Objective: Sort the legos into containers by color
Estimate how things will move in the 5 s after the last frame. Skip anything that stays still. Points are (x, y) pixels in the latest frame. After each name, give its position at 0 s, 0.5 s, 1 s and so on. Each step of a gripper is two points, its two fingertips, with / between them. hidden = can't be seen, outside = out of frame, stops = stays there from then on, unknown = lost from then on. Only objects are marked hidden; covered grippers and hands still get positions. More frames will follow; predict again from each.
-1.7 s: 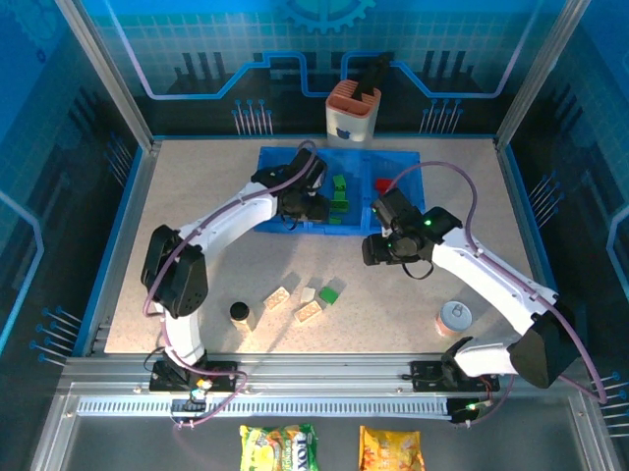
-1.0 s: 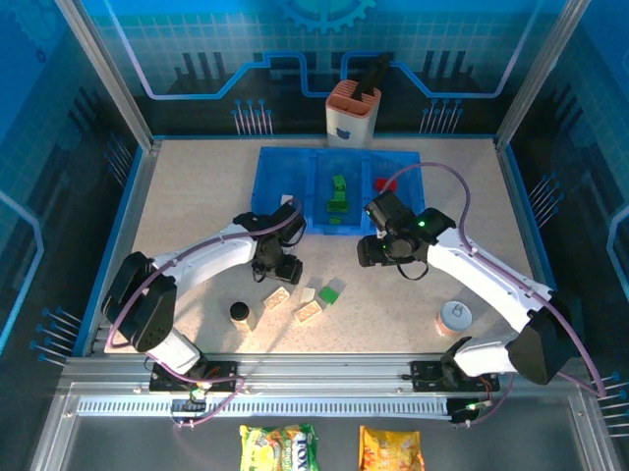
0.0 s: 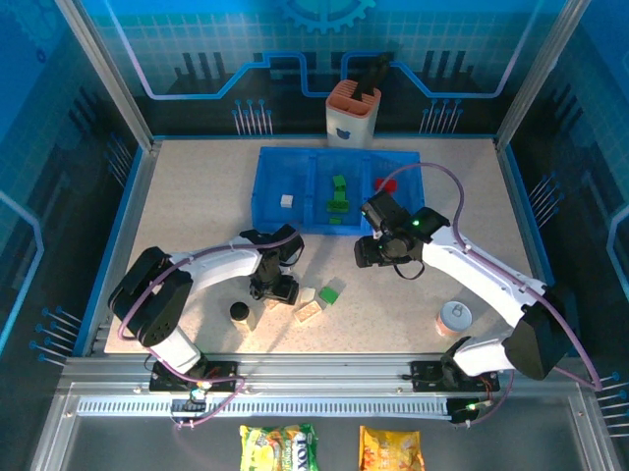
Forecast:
long beige lego brick: (277, 298) (276, 298) (275, 297) (274, 279) (275, 235) (278, 209) (278, 202) (275, 206) stops
robot's left gripper: (269, 296)/(288, 301) (271, 297)/(284, 301) (272, 297)/(283, 300) (270, 283)/(281, 285) (269, 236)/(281, 237) (274, 203)/(285, 202) (271, 200)/(281, 201) (268, 202)/(281, 203) (268, 200)/(283, 201) (270, 197)/(285, 198) (261, 218)/(277, 218)
robot's right gripper: (363, 257)/(386, 255) (363, 258)/(385, 255) (363, 258)/(385, 255) (364, 257)/(387, 255) (367, 255)/(390, 252) (372, 255)/(395, 253) (375, 256)/(398, 254) (376, 256)/(399, 254) (376, 256)/(399, 254) (376, 256)/(399, 254) (370, 257)/(392, 255)

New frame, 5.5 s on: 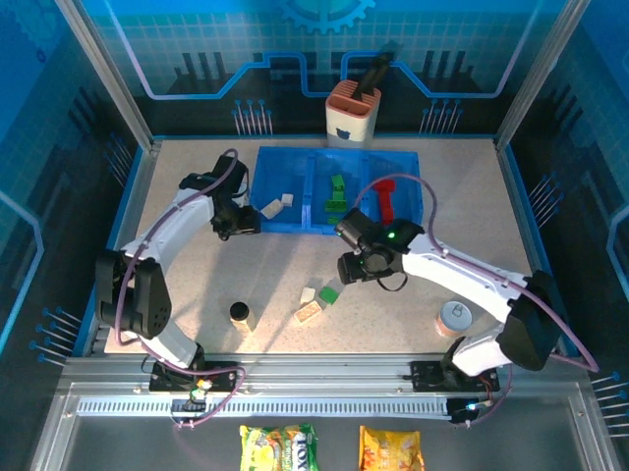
green lego brick: (328, 295) (328, 295) (328, 295) (329, 296) (331, 296) (331, 296) (334, 293) (334, 269) (335, 235) (336, 214) (335, 212)
robot's left gripper: (238, 232)/(254, 231) (222, 241)/(238, 239) stops
robot's right gripper: (348, 274)/(370, 269) (315, 296)/(336, 289) (321, 293)/(341, 286) (322, 298)/(339, 291) (324, 297)/(339, 291) (325, 298)/(338, 293) (328, 297)/(339, 292) (326, 271)/(337, 267) (329, 230)/(341, 227) (331, 209)/(343, 207) (331, 213)/(343, 213)

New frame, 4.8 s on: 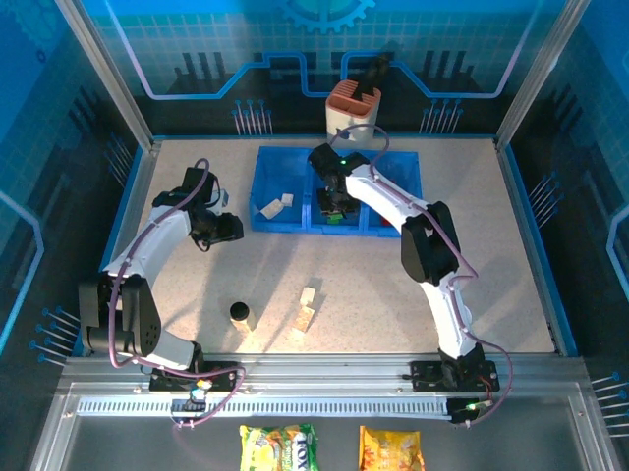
long beige lego brick: (304, 319) (304, 319) (304, 319) (304, 319) (304, 319) (304, 319) (303, 319) (302, 318) (302, 318) (293, 276) (286, 221)
robot's left gripper: (224, 238)/(238, 235) (225, 238)/(239, 235) (225, 238)/(240, 235) (226, 237)/(241, 234) (238, 242)/(253, 240) (265, 258)/(281, 258) (286, 298)/(304, 302) (294, 318)/(309, 322) (296, 317)/(306, 320) (289, 271)/(300, 272) (281, 218)/(292, 218)
robot's right gripper: (329, 213)/(341, 211) (332, 214)/(345, 213) (331, 216)/(345, 215) (330, 204)/(345, 204) (345, 214)/(360, 214) (366, 225)/(381, 225) (374, 226)/(389, 227) (376, 226)/(391, 227) (377, 226)/(391, 227) (379, 228)/(394, 228) (387, 229)/(402, 230)

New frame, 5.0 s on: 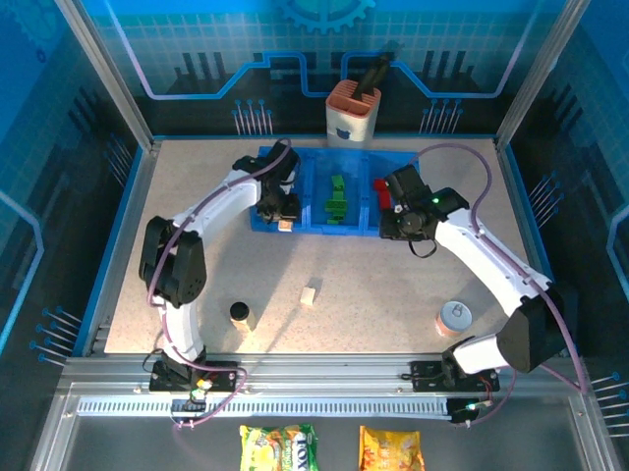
long beige lego brick: (286, 221) (287, 208) (292, 212) (293, 213) (293, 213) (293, 213) (293, 213) (293, 213) (293, 213) hidden hidden
small beige lego brick: (308, 296) (308, 296) (308, 296) (308, 296) (308, 296) (308, 296) (308, 296) (306, 296) (301, 294) (298, 290) (295, 286)
robot's left gripper: (281, 218)/(292, 219) (282, 206)/(293, 206) (282, 207)/(295, 208) (278, 205)/(291, 205) (284, 242)/(298, 243) (296, 279)/(313, 281) (300, 295)/(316, 297) (300, 297)/(310, 298) (299, 295)/(307, 296) (282, 265)/(290, 265) (277, 217)/(284, 217)

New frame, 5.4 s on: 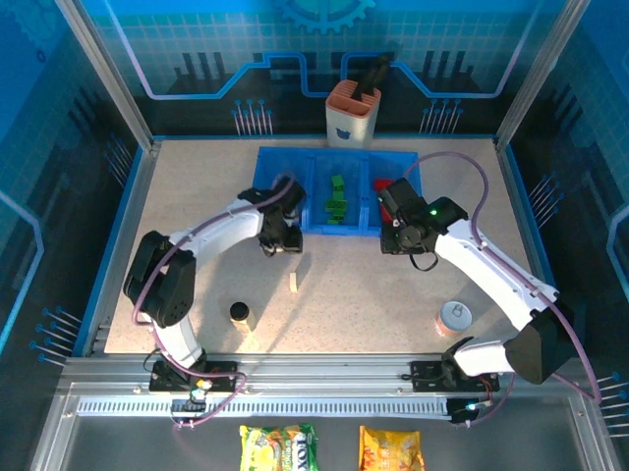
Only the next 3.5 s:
small beige lego brick: (293, 283) (294, 283) (291, 270) (292, 244) (295, 215) (297, 197) stops
robot's left gripper: (283, 250)/(295, 250) (289, 287)/(301, 287) (291, 282)/(295, 282) (281, 216)/(286, 216) (279, 196)/(287, 196) (252, 191)/(281, 191) (181, 229)/(218, 224) (193, 222)/(227, 219)
robot's right gripper: (389, 243)/(405, 243) (387, 244)/(402, 243) (387, 244)/(402, 243) (389, 243)/(404, 243) (399, 247)/(414, 247) (408, 244)/(444, 247) (422, 243)/(457, 244) (412, 222)/(446, 221)

